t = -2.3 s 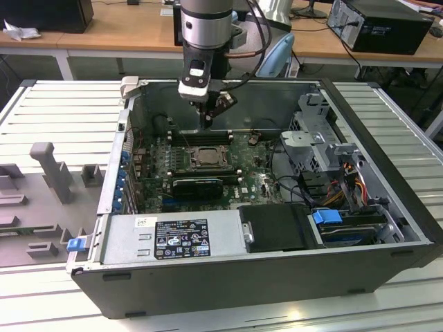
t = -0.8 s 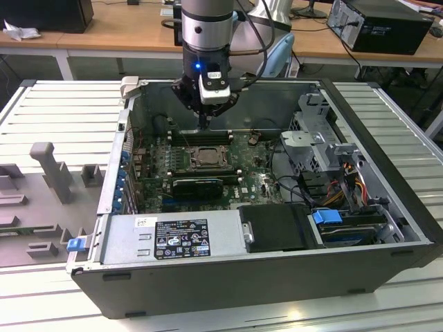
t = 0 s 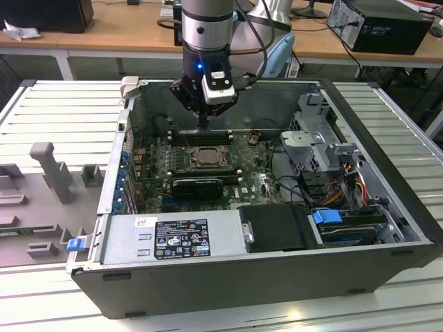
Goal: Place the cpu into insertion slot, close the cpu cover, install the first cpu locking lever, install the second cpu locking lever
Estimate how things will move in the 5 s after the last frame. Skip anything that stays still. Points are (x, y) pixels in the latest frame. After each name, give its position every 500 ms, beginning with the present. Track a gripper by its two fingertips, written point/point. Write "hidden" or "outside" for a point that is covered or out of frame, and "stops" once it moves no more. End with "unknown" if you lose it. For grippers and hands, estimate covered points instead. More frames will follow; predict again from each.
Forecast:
gripper: (203, 128)/(203, 128) (203, 128)/(203, 128) (203, 128)/(203, 128) (203, 128)/(203, 128) (203, 128)/(202, 128) (203, 128)/(202, 128) (201, 129)/(201, 129) (199, 131)/(199, 131) (198, 133)/(198, 133) (184, 135)/(184, 135) (172, 137)/(172, 137)

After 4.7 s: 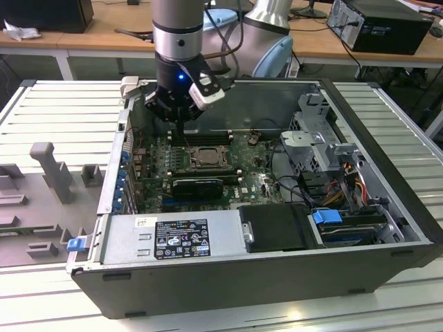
first metal CPU locking lever: (184, 138) (186, 137) (187, 137) (188, 137) (192, 138) (196, 139) (200, 140) (204, 141) stops
gripper: (177, 136)/(177, 136) (172, 136)/(171, 136) (172, 132)/(172, 132) (181, 131)/(181, 131) (191, 132)/(191, 132) (202, 131)/(202, 131) (202, 133)/(202, 133) (205, 136)/(205, 136) (208, 136)/(207, 136) (209, 138)/(209, 138) (210, 139)/(210, 139)

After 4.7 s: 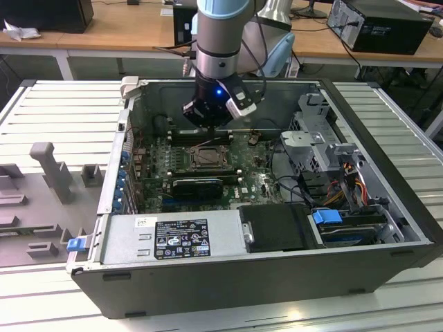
gripper: (209, 138)/(209, 138) (211, 140)/(211, 140) (212, 141)/(212, 141) (213, 142)/(213, 142) (213, 143)/(213, 143) (214, 144)/(214, 144) (214, 145)/(214, 145) (214, 146)/(214, 146) (214, 146)/(214, 146) (215, 141)/(214, 141) (215, 142)/(215, 142)

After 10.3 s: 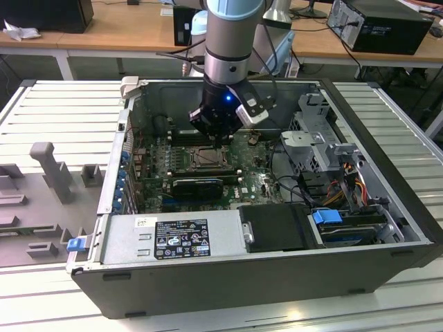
gripper: (217, 147)/(216, 147) (217, 149)/(217, 150) (217, 152)/(217, 152) (218, 148)/(218, 148) (218, 149)/(218, 149) (218, 157)/(218, 157) (217, 158)/(217, 158) (213, 160)/(212, 160) (204, 164)/(204, 164) (199, 166)/(199, 166) (199, 168)/(199, 168)

